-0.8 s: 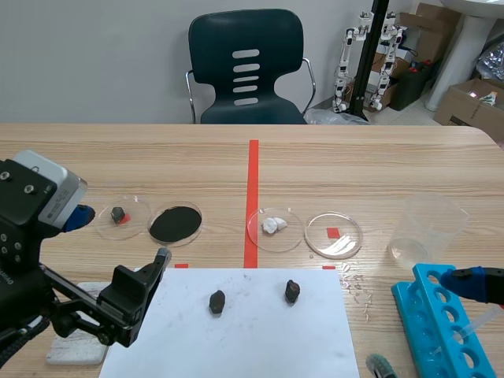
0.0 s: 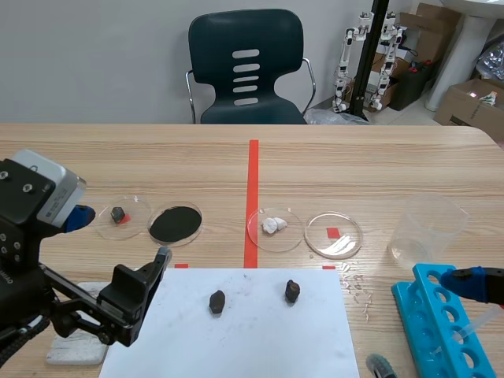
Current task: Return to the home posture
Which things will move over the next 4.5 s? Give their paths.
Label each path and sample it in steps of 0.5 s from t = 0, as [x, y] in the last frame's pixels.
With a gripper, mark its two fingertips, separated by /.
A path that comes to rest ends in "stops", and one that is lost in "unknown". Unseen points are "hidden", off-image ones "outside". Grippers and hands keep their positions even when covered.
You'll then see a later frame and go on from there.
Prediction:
robot's left gripper: [93, 219]/[161, 258] [88, 214]/[157, 254] [6, 239]/[80, 286] outside/[37, 296] stops

